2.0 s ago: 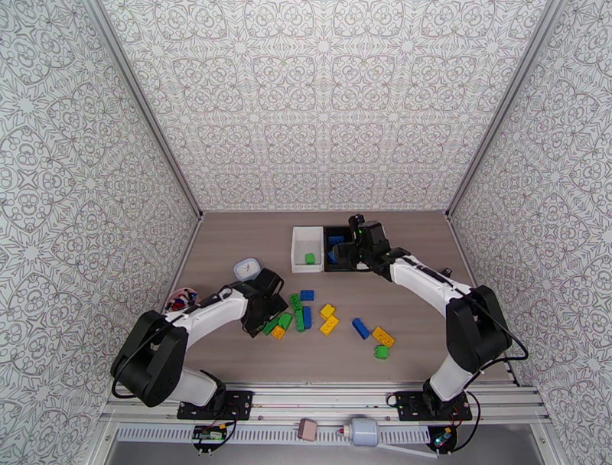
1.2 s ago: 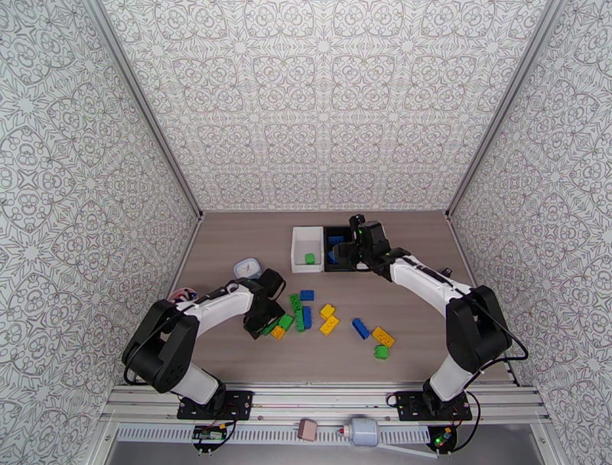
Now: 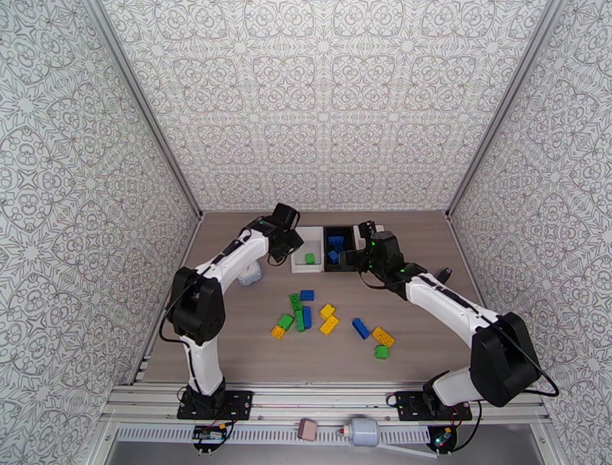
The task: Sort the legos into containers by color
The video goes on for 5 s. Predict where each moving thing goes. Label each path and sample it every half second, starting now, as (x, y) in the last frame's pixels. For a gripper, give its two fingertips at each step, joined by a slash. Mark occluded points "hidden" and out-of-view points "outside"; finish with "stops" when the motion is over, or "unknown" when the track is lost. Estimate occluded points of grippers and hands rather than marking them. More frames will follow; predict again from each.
long dark green brick: (291, 250) (304, 244) (309, 248) (310, 248) (311, 247) (311, 247) (311, 247) (311, 247) (311, 247) (311, 247) hidden
left gripper: (299, 244)/(281, 260) (310, 236)/(295, 255) (316, 233)/(298, 256) (300, 237)/(294, 257) (277, 242)/(288, 257) (268, 245)/(285, 259) (265, 246)/(283, 261) (266, 245)/(286, 260) (275, 237)/(301, 263) (307, 244)/(326, 277) (318, 249)/(334, 279)
right gripper: (362, 235)/(342, 258) (369, 240)/(347, 264) (371, 241)/(349, 267) (353, 251)/(337, 280) (327, 264)/(321, 297) (319, 282)/(319, 309) (317, 299)/(322, 318) (324, 300)/(328, 314) (344, 279)/(345, 294) (367, 250)/(367, 265) (368, 235)/(366, 248)

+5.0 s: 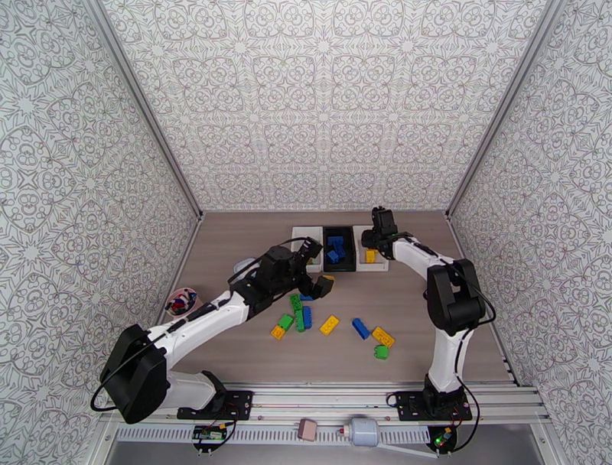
long green brick: (295, 302) (295, 302) (295, 302) (295, 302) (295, 302) (295, 302) (296, 297) (297, 272) (301, 251) stops
left gripper: (318, 250)/(335, 279) (316, 250)/(332, 277) (300, 245)/(319, 273) (295, 265)/(314, 283) (290, 286)/(308, 294) (287, 303)/(304, 302) (289, 298)/(302, 297) (291, 273)/(304, 271) (294, 252)/(308, 250) (293, 248)/(309, 245) (291, 246)/(312, 243)
right gripper: (368, 234)/(366, 247) (372, 229)/(360, 243) (380, 222)/(360, 246) (377, 226)/(357, 250) (375, 229)/(355, 255) (373, 232)/(353, 258) (372, 233)/(352, 259) (365, 235)/(345, 264) (355, 232)/(334, 265) (355, 231)/(331, 259) (356, 231)/(332, 260)

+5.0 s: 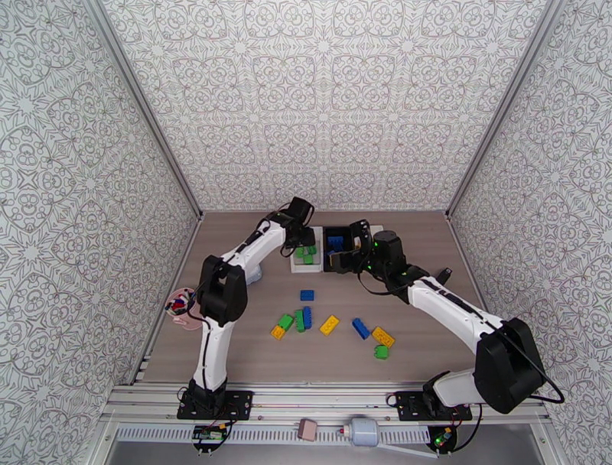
long blue brick: (361, 328) (361, 328) (361, 328) (361, 328) (361, 328) (361, 328) (358, 319) hidden (338, 249) stops
left gripper: (291, 246)/(312, 243) (286, 225)/(306, 245) (292, 247)/(309, 280) (308, 277)/(318, 315) (311, 286)/(320, 326) (309, 288)/(320, 331) (311, 287)/(321, 330) (306, 281)/(323, 315) (300, 273)/(321, 302) (297, 270)/(320, 298) (296, 269)/(319, 295)
right gripper: (356, 231)/(332, 260) (349, 237)/(331, 271) (340, 264)/(333, 301) (341, 288)/(341, 322) (349, 303)/(347, 327) (358, 315)/(351, 329) (360, 310)/(350, 320) (349, 272)/(343, 286) (342, 244)/(337, 256) (341, 237)/(333, 247) (344, 233)/(334, 247)

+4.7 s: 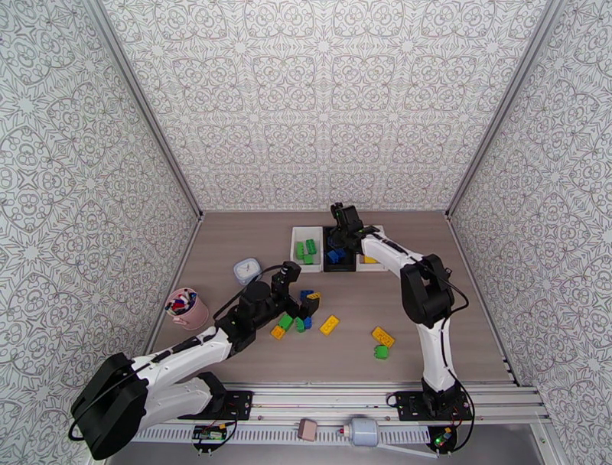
short blue brick: (307, 296) hidden hidden hidden (307, 296) (307, 296) (309, 295) (312, 291) hidden (342, 253) (343, 254)
left gripper: (296, 270)/(320, 297) (296, 269)/(317, 294) (295, 268)/(314, 292) (296, 273)/(316, 290) (298, 285)/(322, 289) (298, 292)/(321, 292) (301, 294)/(318, 293) (307, 284)/(325, 285) (328, 255)/(341, 263) (337, 244)/(349, 252) (337, 241)/(351, 250)
right gripper: (340, 236)/(332, 246) (346, 230)/(335, 247) (351, 225)/(338, 249) (354, 225)/(341, 255) (356, 232)/(344, 263) (357, 234)/(345, 266) (359, 235)/(347, 267) (365, 236)/(350, 268) (376, 237)/(357, 268) (380, 238)/(360, 268) (382, 238)/(361, 268)

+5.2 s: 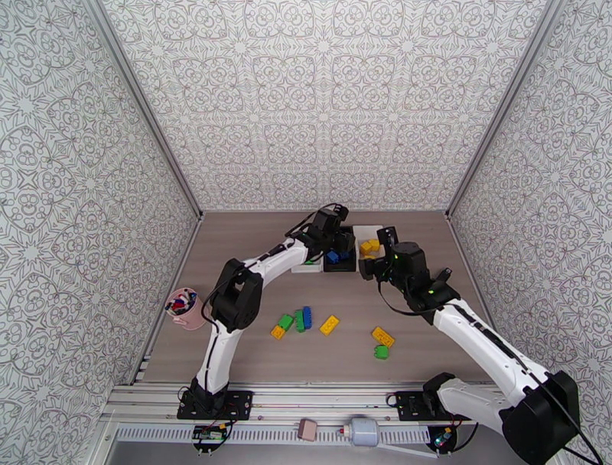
large yellow-orange brick: (382, 337) (382, 337) (382, 337) (382, 337) (382, 337) (383, 337) (386, 334) (385, 320) (378, 279) (372, 245) (365, 241)
left gripper: (337, 238)/(353, 249) (338, 228)/(352, 251) (336, 253)/(348, 285) (339, 274)/(345, 316) (343, 284)/(343, 328) (346, 290)/(342, 334) (342, 287)/(343, 329) (333, 277)/(344, 312) (326, 271)/(343, 301) (322, 267)/(342, 294) (320, 267)/(340, 293)
right gripper: (382, 238)/(361, 268) (384, 239)/(363, 269) (390, 264)/(370, 292) (393, 296)/(373, 321) (393, 314)/(373, 332) (393, 327)/(375, 336) (394, 330)/(379, 334) (392, 316)/(377, 321) (385, 275)/(372, 280) (379, 241)/(368, 246) (374, 235)/(361, 240)

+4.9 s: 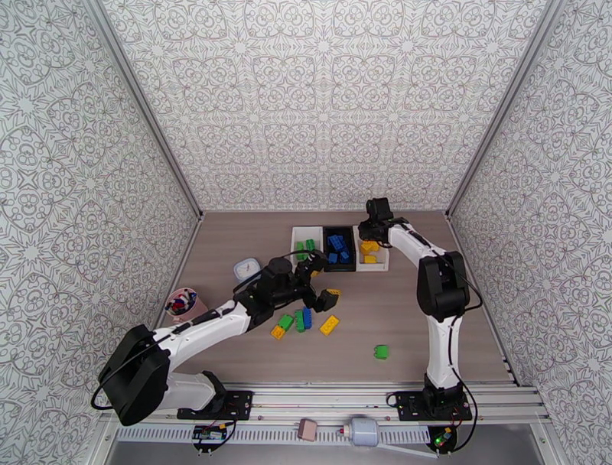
left gripper: (320, 267)/(340, 293) (318, 268)/(338, 295) (301, 268)/(323, 291) (279, 267)/(303, 286) (268, 264)/(293, 285) (267, 265)/(292, 285) (269, 266)/(293, 285) (274, 268)/(298, 286) (300, 270)/(317, 298) (320, 274)/(333, 306) (324, 271)/(336, 302)
right gripper: (374, 236)/(361, 240) (376, 231)/(358, 239) (372, 234)/(354, 257) (345, 262)/(332, 298) (320, 293)/(320, 332) (318, 309)/(321, 340) (326, 314)/(325, 334) (330, 308)/(328, 326) (351, 286)/(347, 303) (366, 254)/(359, 268) (370, 235)/(361, 247)

